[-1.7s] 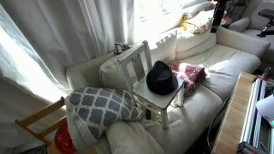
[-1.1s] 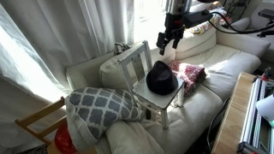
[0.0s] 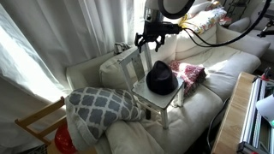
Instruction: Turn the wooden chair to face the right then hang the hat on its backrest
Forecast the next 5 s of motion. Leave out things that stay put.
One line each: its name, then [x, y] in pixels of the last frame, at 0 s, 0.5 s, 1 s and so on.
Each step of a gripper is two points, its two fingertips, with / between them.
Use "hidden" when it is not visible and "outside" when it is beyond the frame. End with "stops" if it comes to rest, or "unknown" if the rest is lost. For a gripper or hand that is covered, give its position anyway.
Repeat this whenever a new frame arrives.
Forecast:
small white wooden chair: [152, 86] [152, 86] [152, 86] [152, 86] [152, 86] [152, 85] [152, 84] [154, 82] [156, 81] [155, 84] [153, 88]
black fedora hat: [162, 79] [162, 79] [162, 79] [162, 79] [162, 79] [162, 78] [163, 77] [164, 74] [163, 69] [158, 70] [154, 72]
gripper: [156, 51]/[141, 52] [149, 53]/[134, 52] [140, 58]/[126, 56] [136, 58]/[123, 54] [134, 64]/[124, 61] [132, 64]/[128, 62] [133, 63]/[130, 62] [138, 59]/[134, 59] [141, 53]/[137, 53] [139, 51]/[135, 52] [140, 60]/[136, 61]

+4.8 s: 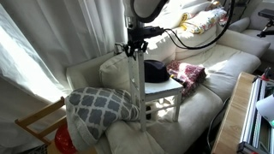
small white wooden chair: [152, 87] [154, 89] [155, 89] [156, 91] [155, 90] [153, 91] stops
black fedora hat: [154, 71] [155, 72] [156, 73] [157, 74] [156, 73] [154, 74] [155, 76] [155, 77] [155, 77] [154, 76] [154, 75]
gripper: [139, 59]/[135, 60] [142, 61]/[138, 62] [145, 62]/[141, 63] [147, 65]/[144, 66] [144, 63]/[141, 65] [141, 68]/[138, 71] [144, 72]/[141, 75] [146, 76]/[144, 79] [141, 73]/[138, 81] [141, 66]/[136, 79] [142, 64]/[137, 76]

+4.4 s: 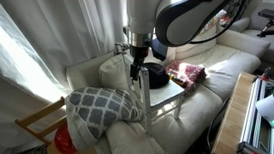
gripper: [140, 66]/[135, 79] [142, 64]/[137, 76] [146, 64]/[140, 76] [147, 63]/[139, 74] [149, 50]/[138, 59] [158, 28]/[146, 34] [165, 37]/[153, 43] [166, 39]/[154, 45] [168, 52]/[157, 55] [170, 62]/[158, 62] [169, 69]/[157, 67]

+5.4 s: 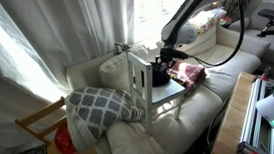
black fedora hat: [154, 75] [153, 72] [152, 69] [151, 60] [150, 46] [151, 33] [155, 34] [158, 41] [153, 47] [148, 53] [144, 60]
gripper: [165, 72]/[159, 71] [162, 72]/[161, 71] [159, 66]/[158, 66] [156, 54]/[155, 54] [157, 40]/[155, 39] [163, 26]/[162, 25] [172, 24]/[170, 23] [177, 36]/[176, 34] [172, 39]/[172, 37] [166, 52]/[165, 50] [163, 57]/[162, 56]

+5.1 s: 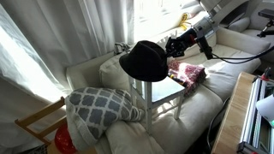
black fedora hat: [144, 62] [143, 64] [144, 66] [146, 70] [148, 73] [149, 73] [150, 76] [150, 80] stops
gripper: [163, 59]/[162, 58] [163, 64]/[158, 60] [167, 68]/[157, 60] [169, 73]/[158, 66] [173, 77]/[161, 72] [177, 76]/[164, 72] [181, 69]/[168, 66] [183, 52]/[170, 49] [186, 35]/[175, 28] [192, 22]/[183, 10] [195, 8]/outside

